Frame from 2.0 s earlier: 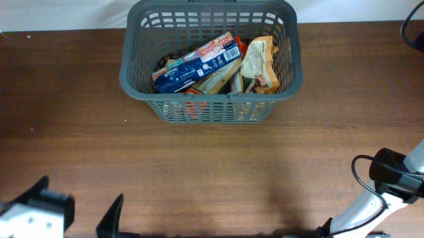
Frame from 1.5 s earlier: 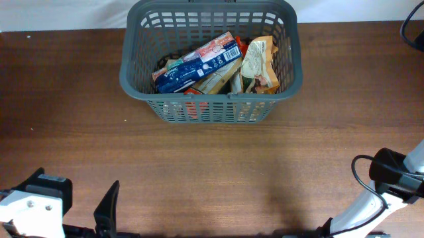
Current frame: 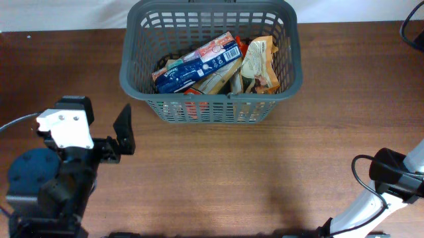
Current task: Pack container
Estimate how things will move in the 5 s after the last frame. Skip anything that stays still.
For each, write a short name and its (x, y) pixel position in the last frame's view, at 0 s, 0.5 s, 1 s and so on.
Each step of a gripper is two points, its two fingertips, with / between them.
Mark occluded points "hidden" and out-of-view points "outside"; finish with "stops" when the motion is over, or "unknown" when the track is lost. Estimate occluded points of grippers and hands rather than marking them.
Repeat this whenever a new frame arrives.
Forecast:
robot's left gripper: (76, 106)/(125, 108) (80, 94)/(126, 93) (82, 113)/(125, 109) (82, 130)/(123, 125) (85, 139)/(126, 134) (89, 143)/(129, 139) (95, 143)/(135, 140) (107, 143)/(144, 143) (112, 147)/(147, 148) stops

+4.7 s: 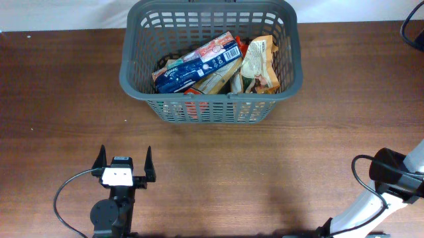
robot's right gripper: outside outside outside (400, 31)/outside (367, 76)/(416, 88) (345, 95)/(385, 104) (330, 114)/(366, 121) (324, 123)/(358, 129) (321, 127)/(358, 132) (318, 133)/(354, 138) (311, 138)/(346, 142)

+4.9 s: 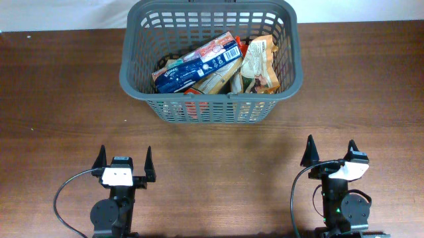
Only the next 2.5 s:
robot's right gripper: (313, 137)/(347, 141) (309, 140)/(344, 143) (305, 141)/(341, 141) stops

